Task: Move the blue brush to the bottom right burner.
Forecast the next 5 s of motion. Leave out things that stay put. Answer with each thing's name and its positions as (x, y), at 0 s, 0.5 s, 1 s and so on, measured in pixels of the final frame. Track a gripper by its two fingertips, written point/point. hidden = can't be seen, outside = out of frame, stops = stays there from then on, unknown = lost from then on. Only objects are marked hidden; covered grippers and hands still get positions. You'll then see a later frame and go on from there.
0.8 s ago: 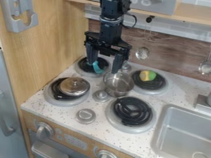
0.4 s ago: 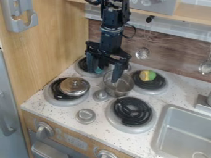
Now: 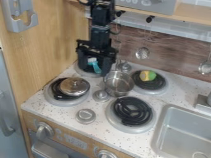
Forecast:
black robot gripper: (82, 69)/(104, 77) (81, 69)/(100, 74) (78, 70)/(97, 72) (77, 70)/(95, 71) (80, 69)/(99, 70) (83, 67)/(102, 68) (87, 66)/(106, 67) (88, 72)/(104, 72) (88, 76)/(102, 76) (87, 76)/(101, 77) (86, 77)/(100, 79)

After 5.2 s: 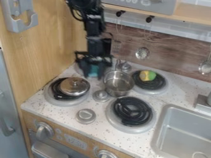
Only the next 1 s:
blue brush: (94, 69) (106, 84) (118, 98)
black robot gripper: (86, 78)/(100, 79) (97, 92)/(111, 95) (109, 106)/(122, 111)

